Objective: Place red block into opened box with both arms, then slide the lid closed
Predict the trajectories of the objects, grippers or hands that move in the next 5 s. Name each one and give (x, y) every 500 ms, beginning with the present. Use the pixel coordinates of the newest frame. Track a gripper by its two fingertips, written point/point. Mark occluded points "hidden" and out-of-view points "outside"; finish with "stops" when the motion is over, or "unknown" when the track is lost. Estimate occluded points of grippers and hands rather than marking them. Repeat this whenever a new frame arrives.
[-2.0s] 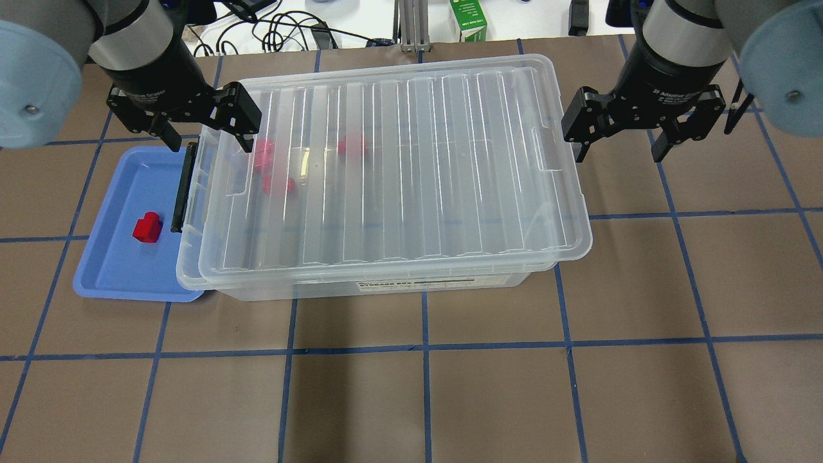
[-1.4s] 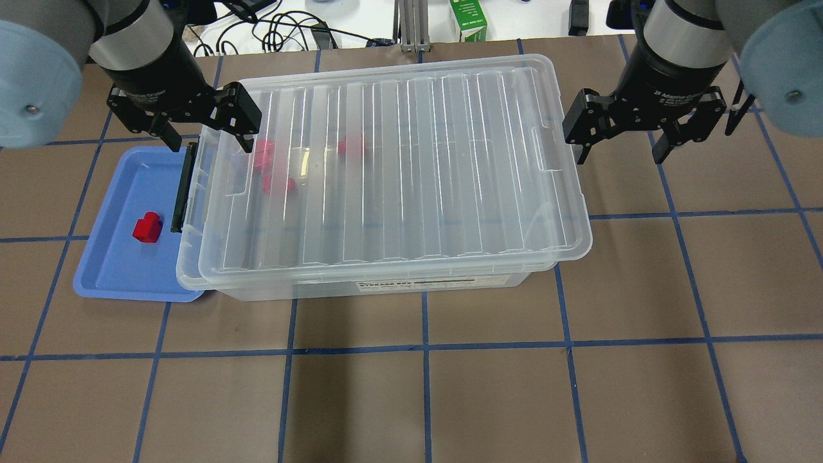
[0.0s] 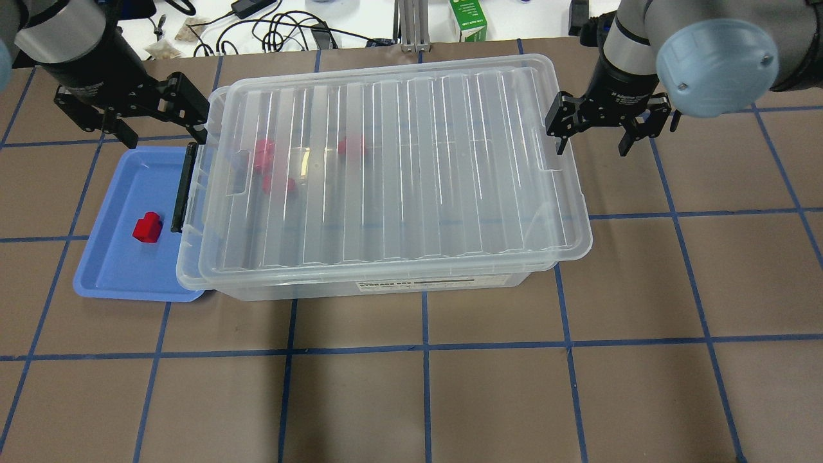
red block: (148, 228) (148, 228) (148, 228) (148, 228) (148, 228) (148, 228) (148, 228) (147, 228) (130, 210) (108, 186) (108, 167)
clear ribbed plastic lid: (393, 168) (393, 168) (395, 168) (430, 166) (456, 164) (482, 163) (500, 162) (510, 161) stops
robot's left gripper: (138, 144)/(202, 140) (93, 155)/(152, 151) (69, 173)/(122, 171) (68, 192)/(114, 194) (92, 207)/(133, 210) (116, 217)/(154, 221) (129, 228)/(165, 230) (141, 235)/(163, 236) (132, 225)/(147, 226) (104, 199)/(120, 200) (141, 159)/(160, 160)
robot's right gripper: (561, 150)/(619, 152) (553, 153)/(607, 154) (561, 149)/(614, 151) (589, 142)/(643, 147) (615, 136)/(669, 142) (640, 135)/(695, 139) (656, 135)/(711, 137) (662, 135)/(716, 137) (667, 134)/(723, 135) (675, 119)/(734, 121) (698, 108)/(766, 110)

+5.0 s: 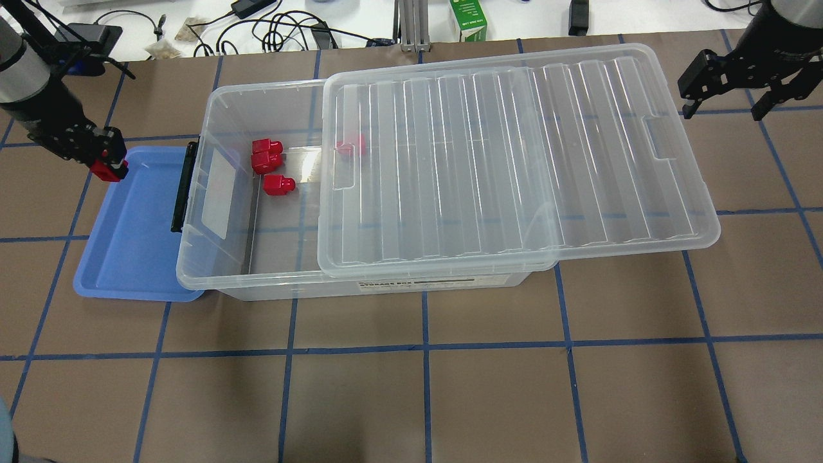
red block: (108, 166) (219, 173) (252, 189) (268, 204) (276, 217) (282, 225) (286, 231) (291, 237) stops
robot's left gripper: (145, 158)/(165, 159) (220, 176)/(241, 176) (250, 196)/(269, 197) (262, 213)/(280, 213) (276, 230)/(293, 230) (280, 241)/(296, 240) (266, 226)/(301, 225) (246, 193)/(295, 190) (214, 151)/(272, 147) (193, 141)/(256, 138) (188, 138)/(252, 135)
robot's right gripper: (698, 108)/(767, 110) (696, 114)/(769, 115) (696, 118)/(771, 121) (698, 122)/(774, 125) (698, 123)/(772, 126) (698, 122)/(773, 125) (698, 120)/(773, 123) (698, 119)/(773, 122) (693, 125)/(765, 128) (701, 119)/(767, 124) (697, 115)/(757, 114)

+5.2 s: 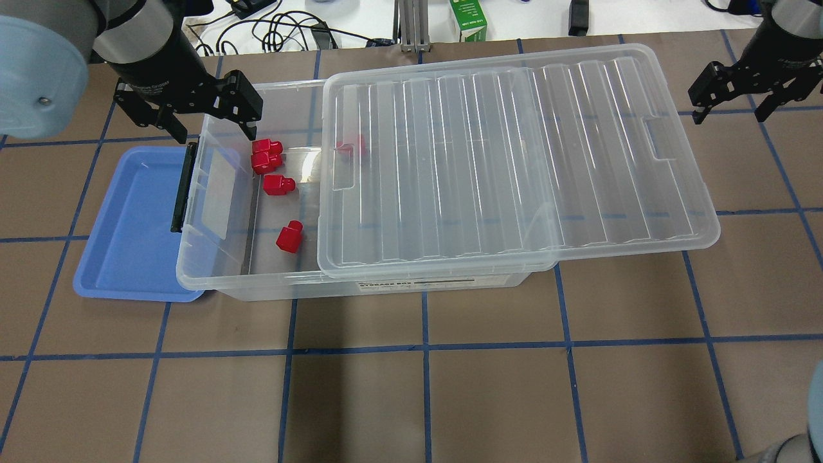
clear ribbed plastic lid: (517, 161) (517, 161) (517, 161) (514, 161) (496, 162) (455, 165) (415, 167) (394, 168) stops
robot's left gripper: (188, 138)/(252, 135) (188, 138)/(251, 135) (188, 138)/(251, 135) (187, 138)/(250, 134) (184, 140)/(248, 136) (183, 146)/(247, 143) (174, 169)/(241, 164) (183, 166)/(247, 161) (183, 182)/(248, 178) (168, 164)/(235, 163) (169, 160)/(236, 158)
robot's right gripper: (698, 118)/(757, 116) (706, 127)/(765, 125) (697, 148)/(753, 146) (687, 148)/(743, 147) (663, 148)/(718, 146) (633, 146)/(687, 146) (597, 147)/(651, 149) (575, 149)/(630, 151) (576, 141)/(631, 142) (598, 122)/(663, 123) (585, 158)/(654, 158)

